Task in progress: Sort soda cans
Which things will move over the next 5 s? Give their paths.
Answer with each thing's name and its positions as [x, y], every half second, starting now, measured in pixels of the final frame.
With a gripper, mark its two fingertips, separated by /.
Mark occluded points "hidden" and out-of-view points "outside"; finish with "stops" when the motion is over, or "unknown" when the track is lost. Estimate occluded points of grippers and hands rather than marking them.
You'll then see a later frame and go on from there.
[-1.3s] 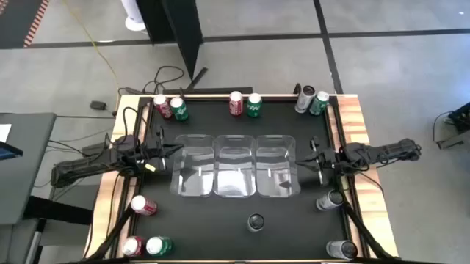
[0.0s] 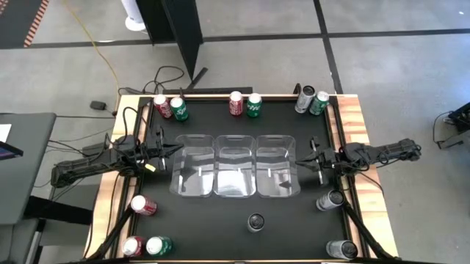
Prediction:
left gripper: [183, 147]/[183, 145] [182, 149]/[182, 147] [182, 150]/[182, 149] [180, 152]/[180, 150] [176, 147]/[175, 146] [174, 128]/[171, 125] [178, 118]/[169, 105] [182, 109]/[183, 97] [176, 104]/[184, 96] [172, 103]/[182, 96] [172, 108]/[183, 99]
right gripper: [296, 162]/[296, 164] [296, 162]/[296, 164] [296, 162]/[296, 164] [296, 162]/[296, 164] [296, 161]/[296, 163] [298, 154]/[298, 156] [301, 141]/[301, 142] [302, 139]/[302, 140] [301, 142]/[301, 144] stops

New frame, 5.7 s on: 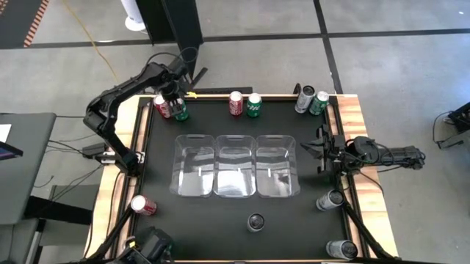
green soda can: [179, 109] [179, 109] [179, 109] [180, 110] [178, 109] [178, 109] [180, 119] [183, 130] [185, 140] [187, 145] [187, 149]
left gripper: [174, 115]/[184, 105] [175, 117]/[185, 106] [175, 117]/[185, 106] [175, 115]/[184, 106] [174, 113]/[184, 106] [173, 112]/[183, 105] [177, 124]/[184, 115] [180, 137]/[185, 125] [184, 149]/[187, 136] [186, 154]/[188, 141] [186, 157]/[189, 145]

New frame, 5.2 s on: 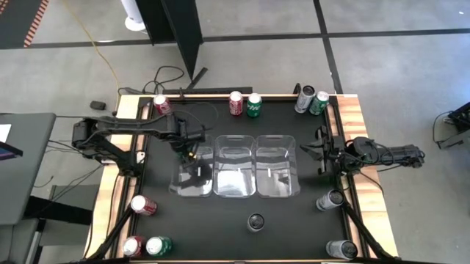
left gripper: [186, 158]/[189, 145] [187, 160]/[190, 147] [188, 161]/[191, 148] [188, 163]/[191, 146] [190, 161]/[192, 144] [191, 156]/[194, 140] [185, 140]/[190, 124] [180, 121]/[175, 109] [175, 101]/[157, 95] [174, 106]/[156, 102] [175, 107]/[156, 103]

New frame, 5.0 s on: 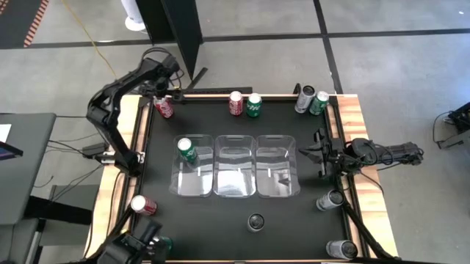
red soda can: [163, 106] [164, 106] [165, 106] [167, 107] [173, 110] [181, 102] [197, 105] [222, 126] [227, 143] [228, 147] [228, 148]
left gripper: [175, 107]/[156, 103] [174, 108]/[158, 104] [173, 109]/[159, 104] [174, 109]/[161, 105] [179, 113]/[167, 108] [183, 109]/[180, 99] [196, 114]/[200, 101] [217, 135]/[222, 122] [225, 151]/[227, 138] [227, 154]/[229, 141] [228, 155]/[229, 143]

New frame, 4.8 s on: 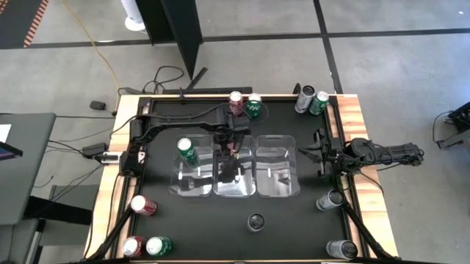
left gripper: [228, 155]/[229, 142] [228, 156]/[229, 144] [228, 156]/[229, 144] [228, 156]/[229, 144] [228, 157]/[230, 144] [229, 158]/[230, 144] [229, 159]/[231, 145] [230, 160]/[231, 145] [230, 160]/[232, 143] [231, 154]/[232, 137] [234, 133]/[236, 117]

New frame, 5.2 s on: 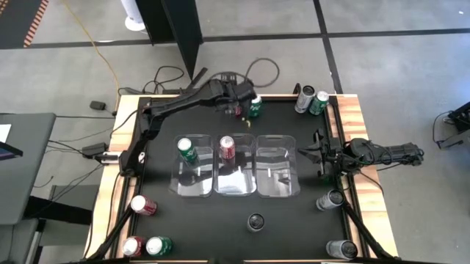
left gripper: [236, 122]/[238, 106] [234, 115]/[238, 101] [231, 108]/[239, 97] [229, 101]/[239, 92] [229, 107]/[242, 99] [230, 111]/[242, 101] [229, 111]/[242, 101] [230, 111]/[241, 102] [231, 112]/[240, 102] [232, 111]/[241, 101] [234, 108]/[242, 98]

